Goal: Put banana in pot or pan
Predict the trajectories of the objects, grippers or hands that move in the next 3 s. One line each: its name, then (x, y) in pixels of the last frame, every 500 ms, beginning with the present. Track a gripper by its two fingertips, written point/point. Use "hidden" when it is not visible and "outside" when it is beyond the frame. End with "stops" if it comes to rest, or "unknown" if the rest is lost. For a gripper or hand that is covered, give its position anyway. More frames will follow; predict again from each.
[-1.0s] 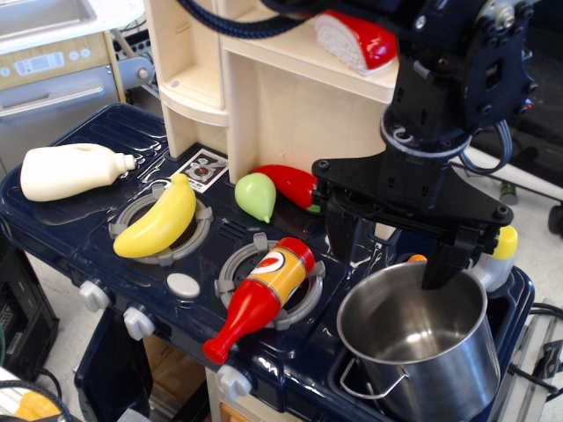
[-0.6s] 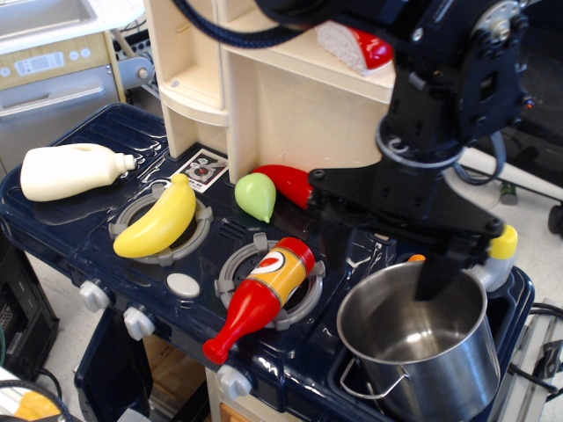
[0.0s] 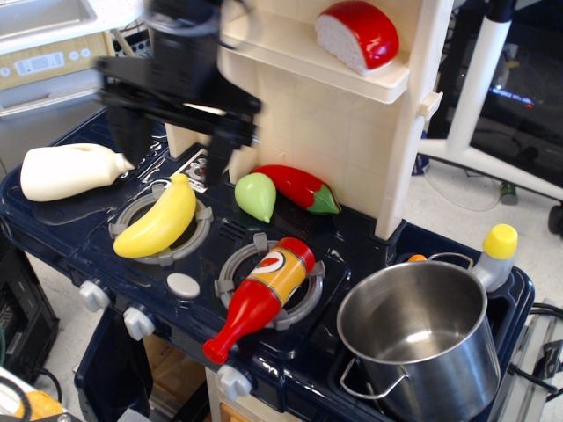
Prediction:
yellow toy banana: (161, 222) (161, 222) (161, 222) (175, 218) (175, 221) (210, 189) (326, 214)
black robot gripper: (135, 167)/(212, 186) (132, 190)/(198, 209) (135, 207)/(192, 226) (150, 237)/(200, 257) (159, 249)/(195, 261) (188, 219)/(235, 227) (302, 255)/(363, 255)

